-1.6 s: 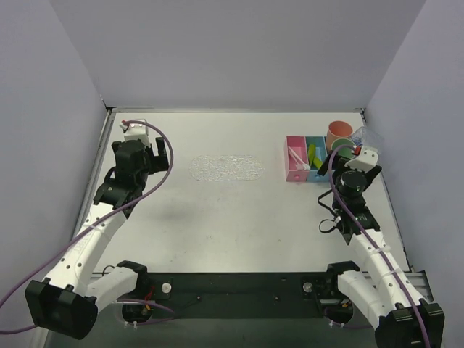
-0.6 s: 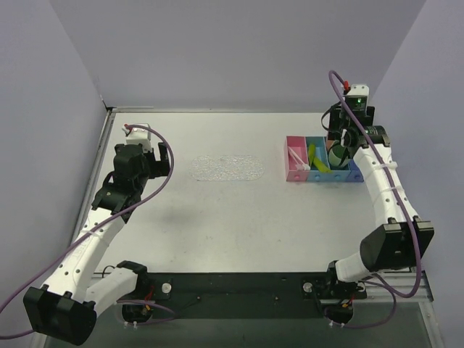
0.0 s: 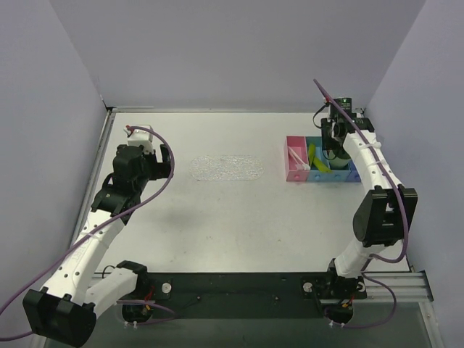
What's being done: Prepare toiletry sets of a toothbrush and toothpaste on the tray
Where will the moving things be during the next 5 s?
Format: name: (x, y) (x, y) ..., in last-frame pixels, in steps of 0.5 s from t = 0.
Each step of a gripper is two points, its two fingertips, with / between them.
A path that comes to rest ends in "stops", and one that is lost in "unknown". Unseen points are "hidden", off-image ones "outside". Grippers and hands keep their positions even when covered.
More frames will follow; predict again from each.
green cup: (339, 156) (339, 156) (338, 155) (338, 155) (337, 155) (325, 150) (308, 145) (284, 145) (245, 152) (239, 153) (239, 155)
robot's left gripper: (144, 159)/(170, 160) (144, 159)/(170, 160) (144, 159)/(170, 160) (144, 159)/(170, 160) (144, 159)/(170, 160) (144, 159)/(170, 160) (147, 159)/(172, 160) (165, 158)/(188, 163) (152, 156)/(177, 157) (145, 158)/(171, 157) (145, 158)/(170, 158)
robot's right gripper: (329, 147)/(339, 147) (330, 153)/(334, 152) (329, 152)/(332, 152) (329, 152)/(331, 152) (327, 151)/(330, 150) (330, 146)/(333, 145) (324, 140)/(327, 139) (279, 149)/(281, 148) (240, 152)/(242, 150) (230, 154)/(232, 153) (236, 151)/(238, 149)

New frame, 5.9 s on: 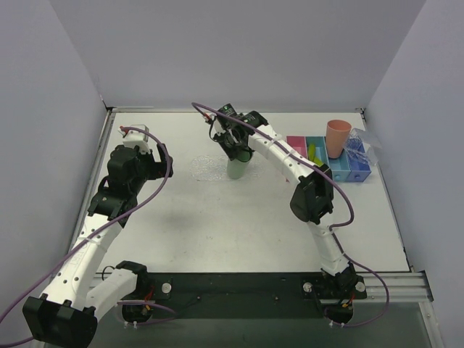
green cup: (239, 163) (241, 160) (241, 160) (241, 160) (241, 160) (241, 160) (228, 159) (217, 159) (211, 158) (204, 158) (200, 157)
robot's left gripper: (145, 158)/(171, 158) (146, 158)/(171, 158) (154, 156)/(175, 155) (207, 142)/(226, 142) (218, 145)/(235, 147) (225, 153)/(231, 154) (225, 154)/(225, 154) (194, 148)/(194, 148) (190, 148)/(190, 148) stops
robot's right gripper: (230, 160)/(232, 158) (226, 162)/(232, 157) (235, 149)/(246, 144) (285, 161)/(301, 158) (298, 164)/(315, 161) (297, 165)/(314, 162) (298, 166)/(315, 163) stops

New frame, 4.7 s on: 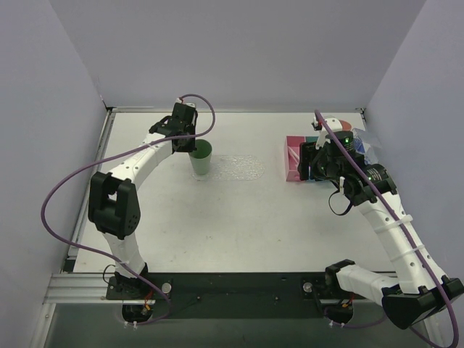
robot's left gripper: (188, 149)/(188, 149) (188, 149)/(188, 149) (183, 150)/(191, 150) (177, 151)/(195, 152) (163, 139)/(185, 141) (166, 160)/(186, 162) stops
robot's right gripper: (299, 168)/(317, 165) (299, 169)/(318, 166) (298, 169)/(318, 166) (297, 169)/(317, 166) (300, 164)/(318, 163) (328, 147)/(343, 146) (341, 147)/(353, 142) (346, 150)/(357, 144) (348, 153)/(355, 149) (350, 152)/(353, 150) (352, 151)/(354, 150)

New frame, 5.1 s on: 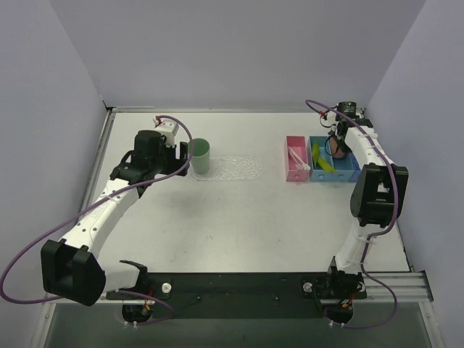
clear plastic holder: hidden hidden hidden (310, 146) (286, 144) (263, 143) (245, 142) (237, 148) (230, 155) (230, 159) (230, 161)
robot's left gripper: (168, 161)/(188, 164) (168, 161)/(188, 164) (163, 158)/(183, 161) (169, 154)/(189, 157) (207, 147)/(220, 152) (225, 143)/(231, 148) (234, 144)/(235, 146) (236, 147)/(236, 147) (228, 155)/(228, 155) (227, 162)/(227, 162) (227, 162)/(227, 162)
robot's right gripper: (353, 151)/(355, 149) (356, 145)/(358, 143) (346, 131)/(349, 130) (296, 141)/(299, 141) (259, 138)/(261, 137) (255, 135)/(256, 134) (254, 136)/(255, 136) (254, 137)/(256, 136) (259, 146)/(267, 144) (236, 169)/(244, 166) (229, 170)/(238, 167)

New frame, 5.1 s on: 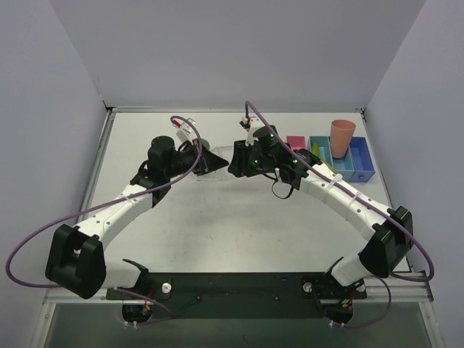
clear plastic holder: (230, 162) (231, 161) (231, 161) (235, 159) (240, 157) (233, 161) (230, 162) (228, 163) stops
robot's left gripper: (227, 162)/(227, 162) (227, 162)/(227, 162) (225, 163)/(225, 163) (220, 160)/(229, 161) (182, 149)/(200, 154) (167, 152)/(187, 157) stops
robot's right gripper: (229, 170)/(237, 168) (228, 168)/(234, 167) (230, 168)/(233, 168) (243, 164)/(246, 164) (242, 161)/(245, 161) (233, 164)/(236, 164) (231, 164)/(234, 164) (229, 165)/(232, 166) (224, 164)/(227, 165) stops

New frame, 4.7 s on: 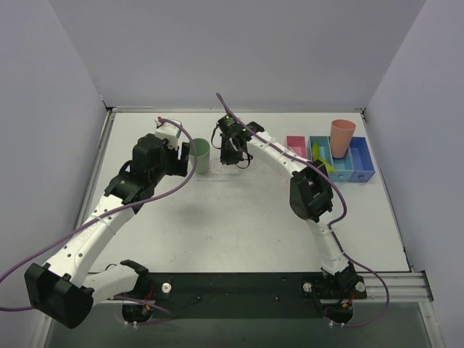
robot's right gripper: (223, 164)/(226, 164) (221, 165)/(228, 165) (220, 165)/(228, 165) (218, 157)/(227, 158) (230, 151)/(239, 150) (310, 127)/(322, 129) (349, 131)/(361, 138) (348, 133)/(357, 142) (351, 122)/(358, 132) (349, 129)/(357, 138) (351, 136)/(357, 143)

